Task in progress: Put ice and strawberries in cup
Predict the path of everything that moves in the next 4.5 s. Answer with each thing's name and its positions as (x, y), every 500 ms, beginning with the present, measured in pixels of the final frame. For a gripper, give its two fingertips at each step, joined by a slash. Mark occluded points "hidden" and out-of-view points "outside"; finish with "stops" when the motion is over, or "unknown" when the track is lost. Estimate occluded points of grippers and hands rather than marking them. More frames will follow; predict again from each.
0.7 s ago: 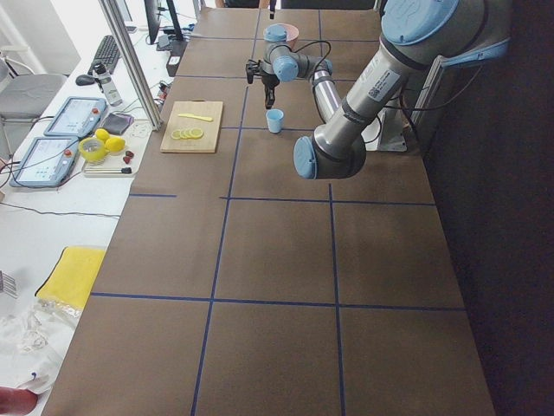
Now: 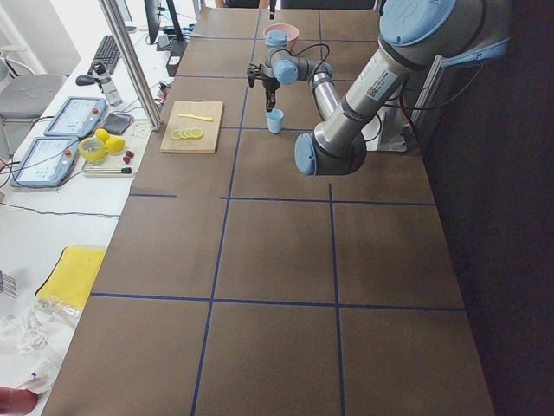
robot's left gripper: (269, 113)/(268, 108) (272, 116)/(271, 111) (273, 116)/(272, 108) (270, 122)/(270, 109) (242, 168)/(250, 153) (203, 256)/(218, 235) (220, 284)/(231, 255) (229, 282)/(239, 252) (236, 287)/(245, 256) (243, 298)/(253, 268)
robot's right gripper: (270, 20)/(270, 14) (270, 20)/(270, 14) (269, 20)/(270, 14) (267, 16)/(268, 10) (264, 7)/(264, 0) (267, 4)/outside stops

